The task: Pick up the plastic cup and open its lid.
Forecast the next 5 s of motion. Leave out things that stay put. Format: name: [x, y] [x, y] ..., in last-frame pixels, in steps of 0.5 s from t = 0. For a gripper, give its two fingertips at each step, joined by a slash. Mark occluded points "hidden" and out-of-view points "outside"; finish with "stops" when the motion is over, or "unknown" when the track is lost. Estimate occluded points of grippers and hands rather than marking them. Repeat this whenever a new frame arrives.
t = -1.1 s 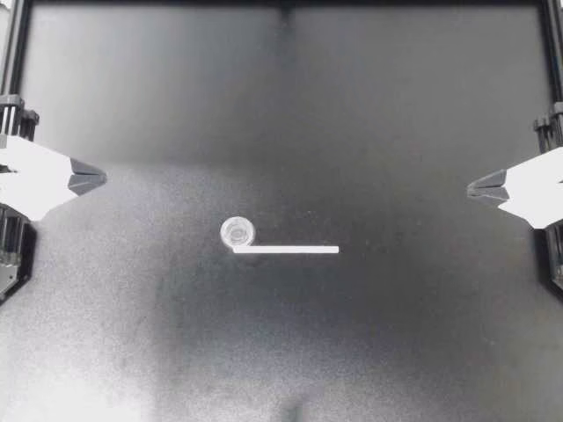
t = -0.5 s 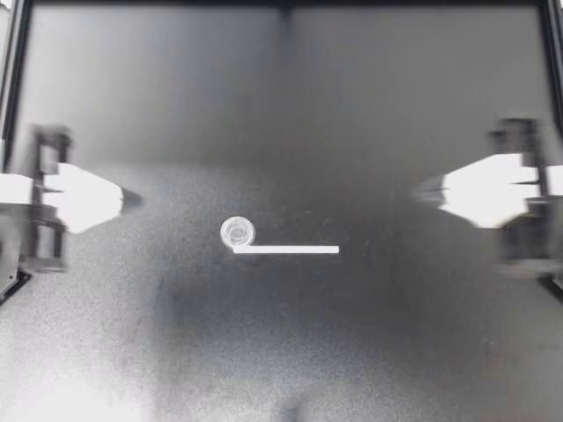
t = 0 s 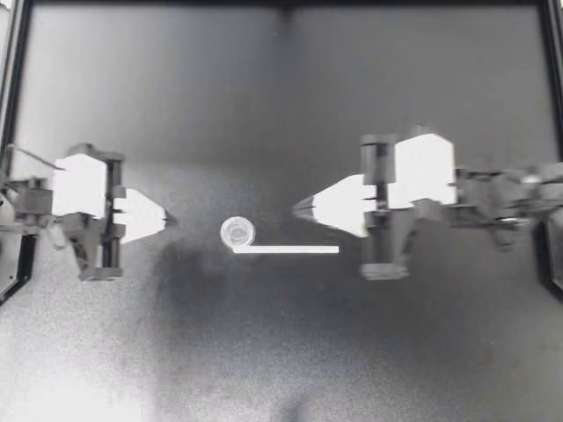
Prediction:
clear plastic cup: [238, 234] [238, 234] [238, 234] [238, 234] [236, 234] [234, 235] [243, 230] [260, 210] [276, 191] [282, 190] [283, 197]
clear round plastic lid: [238, 231] [238, 231] [238, 231] [238, 231] [240, 232] [244, 234] [251, 229] [266, 207] [280, 187] [286, 186] [297, 203]
robot's left gripper: [166, 224]/[166, 224] [189, 211]/[187, 255] [215, 219]/[213, 261] [226, 223]/[225, 264] [231, 223]/[230, 264] [232, 224]/[231, 263] [235, 232]/[235, 253] [257, 206]/[257, 230] [275, 188]/[273, 213] [279, 191]/[277, 215] [279, 194]/[277, 218]
robot's right gripper: [301, 209]/[301, 209] [269, 215]/[269, 215] [248, 221]/[248, 221] [246, 228]/[246, 228] [250, 234]/[250, 234] [254, 236]/[254, 236] [260, 230]/[260, 230] [302, 223]/[302, 222] [334, 225]/[334, 180] [313, 227]/[311, 193] [305, 208]/[304, 172]

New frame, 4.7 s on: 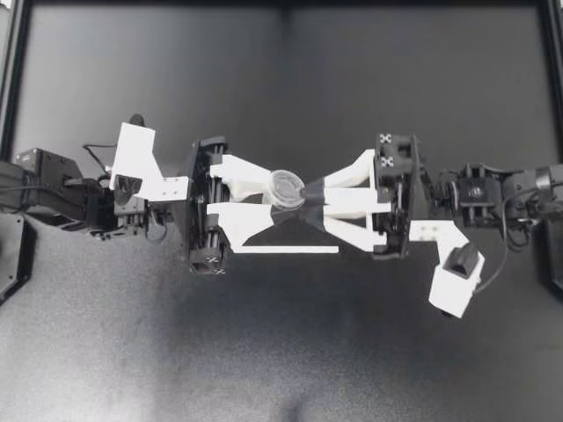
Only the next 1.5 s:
clear plastic cup: [283, 192] [283, 201] [283, 210] [282, 215]
clear round plastic lid: [287, 188] [304, 212] [322, 237] [333, 251]
robot's left gripper: [279, 193]/[277, 217] [279, 194]/[277, 219] [277, 202]/[275, 226] [276, 214]/[273, 240]
robot's right gripper: [305, 220]/[304, 184] [304, 206]/[303, 169] [325, 177]/[337, 135] [340, 216]/[343, 160]

